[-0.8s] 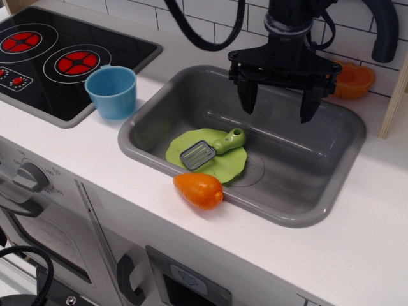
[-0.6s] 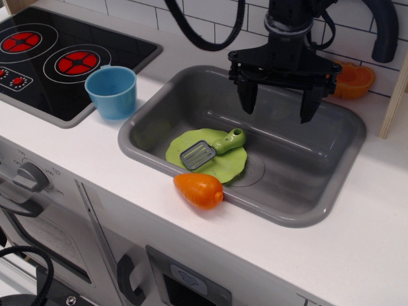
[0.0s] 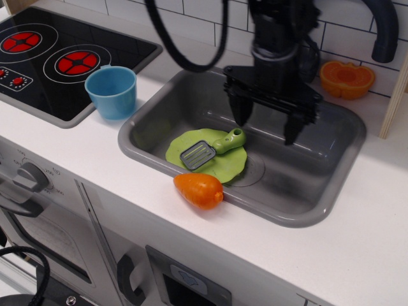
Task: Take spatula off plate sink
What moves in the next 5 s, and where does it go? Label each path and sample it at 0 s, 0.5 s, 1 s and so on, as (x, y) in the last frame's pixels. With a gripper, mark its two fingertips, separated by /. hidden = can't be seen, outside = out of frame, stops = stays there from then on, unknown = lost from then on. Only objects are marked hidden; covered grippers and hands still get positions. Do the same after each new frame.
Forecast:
green-handled grey spatula: (213, 149) (213, 149) (213, 149) (213, 149) (214, 149) (219, 148) (243, 148) (267, 147) (290, 153) (300, 164) (293, 166)
black robot gripper: (241, 126)/(288, 144) (219, 126)/(257, 146) (212, 131)/(244, 152) (212, 135)/(237, 154) (216, 139)/(234, 153) (222, 142)/(237, 152) (241, 142)/(259, 148) (259, 142)/(282, 144) (278, 149)/(303, 149) (286, 160)/(310, 158) (275, 165)/(297, 157)

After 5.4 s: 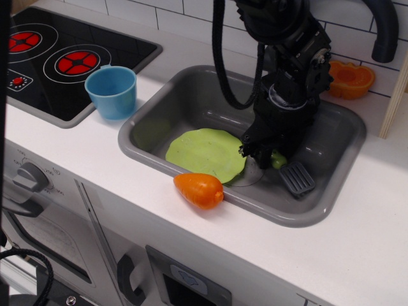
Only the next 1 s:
black robot gripper: (264, 168)/(284, 156) (253, 152)/(291, 135) (269, 133)/(316, 116)

